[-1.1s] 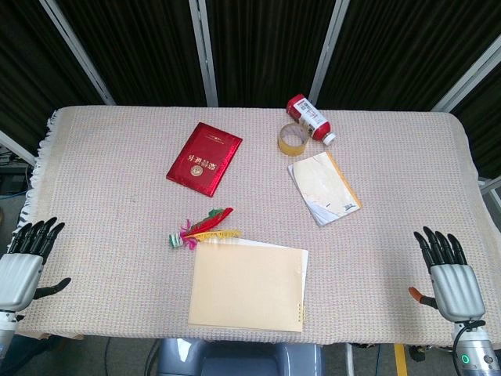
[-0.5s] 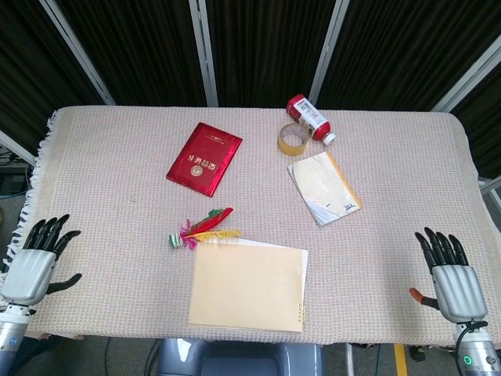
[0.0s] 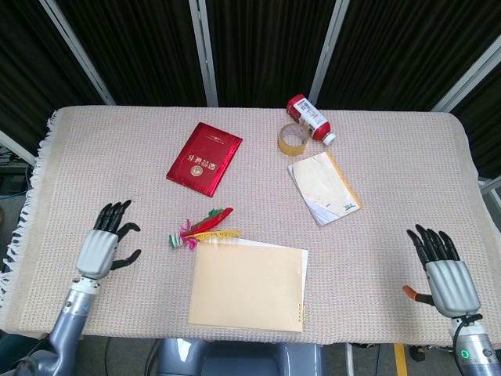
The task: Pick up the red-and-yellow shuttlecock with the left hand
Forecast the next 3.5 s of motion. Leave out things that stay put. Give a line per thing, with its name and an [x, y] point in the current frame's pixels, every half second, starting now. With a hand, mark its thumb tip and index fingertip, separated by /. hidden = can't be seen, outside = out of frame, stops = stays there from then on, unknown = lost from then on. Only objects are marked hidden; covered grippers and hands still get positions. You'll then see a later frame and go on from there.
red-and-yellow feather shuttlecock: [200, 231] [200, 231] [200, 231] [198, 231] [195, 230] [181, 251] [177, 261] [170, 275]
left robot hand: [140, 251]/[139, 230] [197, 249]/[197, 229] [219, 244]/[220, 226] [226, 241]/[226, 229] [223, 236]/[222, 231] [190, 250]/[191, 244] [181, 274]/[182, 265] [180, 292]/[187, 266]
right robot hand: [404, 287]/[408, 230] [408, 287]/[413, 230] [412, 286]/[420, 229] [415, 287]/[423, 229] [417, 289]/[426, 231] [412, 291]/[420, 233] [416, 289]/[427, 230] [417, 288]/[429, 229]

